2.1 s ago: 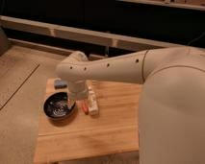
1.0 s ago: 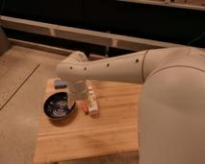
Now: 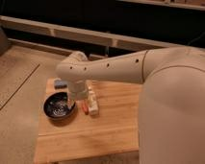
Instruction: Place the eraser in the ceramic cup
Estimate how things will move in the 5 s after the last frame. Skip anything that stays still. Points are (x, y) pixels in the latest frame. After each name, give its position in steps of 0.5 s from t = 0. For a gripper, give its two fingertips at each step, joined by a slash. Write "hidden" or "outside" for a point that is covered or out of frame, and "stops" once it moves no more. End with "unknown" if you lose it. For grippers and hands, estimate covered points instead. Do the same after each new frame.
robot's right gripper: (71, 109)/(91, 106) (69, 100)/(89, 98) (67, 89)/(87, 87) (69, 87)/(88, 85) (72, 83)/(90, 81) (76, 81)/(93, 78) (74, 83)/(90, 78) (68, 83)/(82, 77) (66, 80)/(79, 73) (66, 80)/(78, 72) (61, 90)/(72, 81)

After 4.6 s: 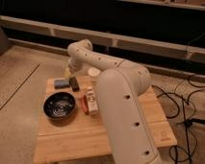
black eraser: (74, 84) (74, 84) (74, 84) (74, 84) (75, 84) (75, 83) (73, 77) (69, 69) (74, 65) (82, 65) (90, 64)
robot's right gripper: (66, 80)/(78, 73) (61, 91)/(72, 82) (66, 83)/(78, 76) (69, 86)/(82, 81) (70, 89)/(81, 86) (75, 86)/(76, 86) (68, 75)/(69, 74) (65, 68)/(66, 68) (78, 69)/(79, 68) (82, 69)/(83, 68) (90, 65)/(91, 65)

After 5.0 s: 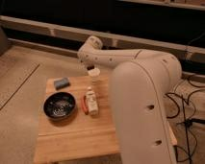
black eraser: (90, 64) (89, 62) (88, 61) (89, 61) (91, 63) (93, 65) (92, 66) (92, 66) (92, 67) (93, 68) (93, 69)
robot's right gripper: (90, 65)/(91, 65) (88, 63)/(89, 63) (87, 62)/(88, 62) (89, 63)/(90, 63) (91, 64)/(92, 64) (92, 67)/(93, 67) (91, 68)/(92, 67) (91, 68)/(92, 68) (91, 70)/(92, 69) (93, 70)/(94, 70) (90, 71)/(95, 70)

